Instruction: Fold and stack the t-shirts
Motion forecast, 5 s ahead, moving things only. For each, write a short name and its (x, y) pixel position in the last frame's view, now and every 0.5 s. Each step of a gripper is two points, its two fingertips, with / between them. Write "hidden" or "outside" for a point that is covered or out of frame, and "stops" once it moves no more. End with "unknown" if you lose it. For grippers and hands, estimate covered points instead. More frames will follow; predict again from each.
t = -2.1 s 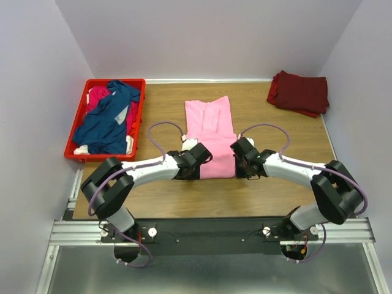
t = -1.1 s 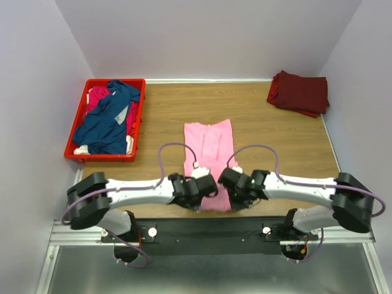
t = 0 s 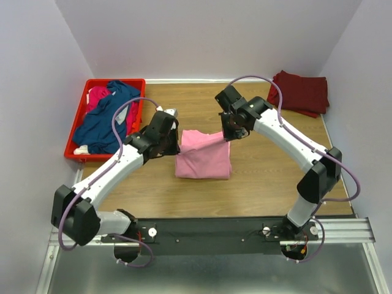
pink t-shirt: (203, 155) (204, 148) (206, 185) (204, 209) (204, 204) (198, 159) (203, 99) (207, 132) (207, 152) (209, 145) (205, 141)
robot's left gripper: (180, 150)/(180, 150) (181, 143)/(181, 143) (198, 213)/(198, 213) (187, 188)/(187, 188) (188, 192)/(188, 192) (185, 118)/(185, 118) (188, 78)/(188, 78) (193, 163)/(193, 163) (198, 185)/(198, 185) (190, 141)/(190, 141) (181, 134)/(181, 134)
robot's right gripper: (228, 139)/(228, 139) (228, 142)/(228, 142) (225, 202)/(225, 202) (216, 177)/(216, 177) (217, 172)/(217, 172) (218, 124)/(218, 124) (229, 85)/(229, 85) (238, 158)/(238, 158) (238, 169)/(238, 169) (226, 128)/(226, 128) (219, 125)/(219, 125)

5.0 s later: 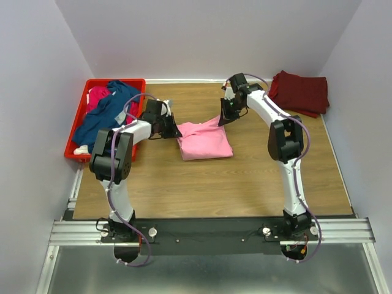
robot's left gripper: (181, 135)/(181, 135) (181, 125)/(181, 125) (175, 119)/(184, 118) (191, 123)/(191, 123) (191, 121)/(194, 121) (192, 129)/(193, 129) (185, 158)/(185, 158) (174, 148)/(175, 147) (173, 139)/(175, 138) (183, 132)/(186, 131) (172, 135)/(174, 135)
robot's right gripper: (219, 125)/(219, 125) (222, 123)/(222, 123) (226, 114)/(232, 115) (207, 111)/(210, 113) (214, 114)/(217, 117) (196, 136)/(197, 139) (208, 150)/(210, 153) (181, 140)/(183, 142) (186, 143)/(188, 146) (206, 117)/(209, 120) (210, 124)/(212, 127)

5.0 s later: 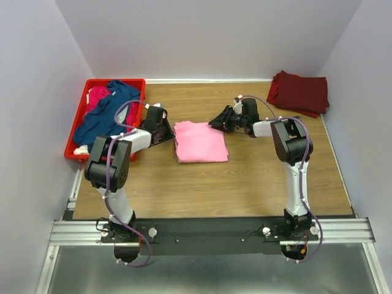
pink t-shirt: (201, 142) (201, 142) (201, 142) (201, 142) (201, 142) (201, 142) (201, 142) (201, 142) (202, 142) (204, 142) (218, 128)
robot's left gripper: (172, 135)/(174, 135) (173, 128)/(175, 127) (185, 160)/(185, 160) (177, 158)/(178, 157) (218, 141)/(227, 144) (223, 157)/(230, 162) (224, 160)/(227, 162) (222, 160)/(222, 160) (223, 157)/(223, 157) (223, 157)/(225, 158) (190, 135)/(207, 139)
robot's right gripper: (210, 124)/(212, 127) (213, 125)/(215, 127) (217, 154)/(219, 157) (223, 146)/(226, 148) (248, 138)/(263, 145) (265, 149)/(283, 158) (262, 151)/(279, 160) (247, 149)/(260, 159) (228, 142)/(233, 152) (218, 152)/(218, 152) (230, 131)/(230, 131)

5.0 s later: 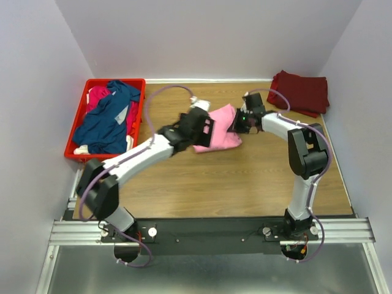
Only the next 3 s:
pink t-shirt: (216, 130) (249, 104) (276, 88) (291, 88) (297, 90) stops
robot's left gripper: (189, 134)/(207, 139) (158, 141)/(176, 143) (158, 147)/(176, 148) (160, 146)/(178, 148) (162, 148)/(179, 149) (158, 142)/(176, 143) (130, 134)/(152, 130)
robot's right gripper: (230, 131)/(230, 131) (264, 101)/(264, 101) (289, 85)/(289, 85) (308, 85)/(308, 85) (310, 96)/(312, 97) (316, 89)/(329, 98) (314, 101)/(332, 113)

